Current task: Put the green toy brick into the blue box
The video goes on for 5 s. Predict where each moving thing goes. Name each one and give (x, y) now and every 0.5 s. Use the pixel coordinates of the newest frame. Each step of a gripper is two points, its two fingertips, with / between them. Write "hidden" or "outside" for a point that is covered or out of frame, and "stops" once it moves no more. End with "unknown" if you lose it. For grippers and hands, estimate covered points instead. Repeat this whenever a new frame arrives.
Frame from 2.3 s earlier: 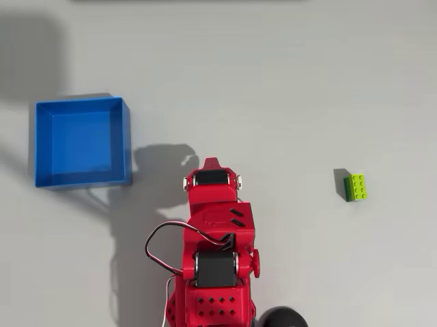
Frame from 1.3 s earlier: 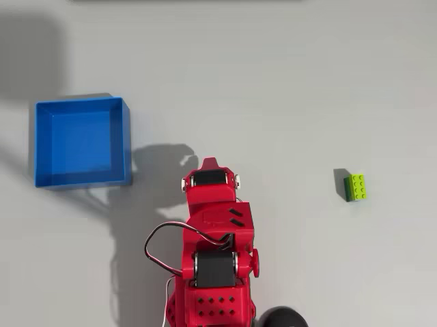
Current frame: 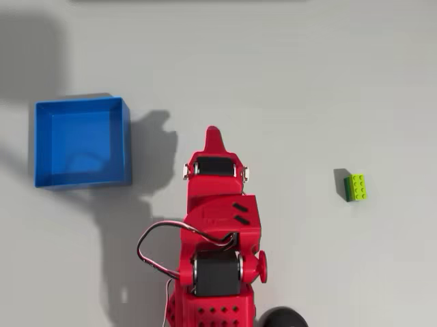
red robot gripper: (212, 127)/(212, 132) (236, 121)/(235, 127) (259, 115)/(257, 121) (291, 130)/(284, 139) (325, 149)/(312, 163) (359, 169)/(341, 187) (365, 175)/(346, 194) (365, 179)/(346, 197) (362, 181)/(348, 195) (346, 175)/(337, 186) (292, 147)/(287, 160)

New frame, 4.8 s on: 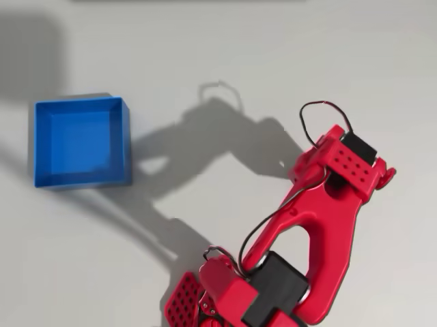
red robot gripper: (328, 166)/(320, 177) (243, 134)/(241, 148) (149, 126)/(153, 139) (95, 131)/(104, 143) (91, 131)/(103, 146) (88, 131)/(102, 149) (110, 120)/(122, 141) (164, 106)/(169, 128) (204, 111)/(205, 128) (201, 138)/(202, 146) (200, 151)/(201, 156)

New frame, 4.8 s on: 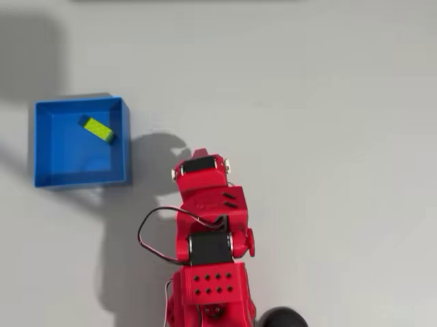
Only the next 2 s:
red robot gripper: (200, 150)/(201, 155) (201, 154)/(202, 159) (202, 159)/(203, 163) stops

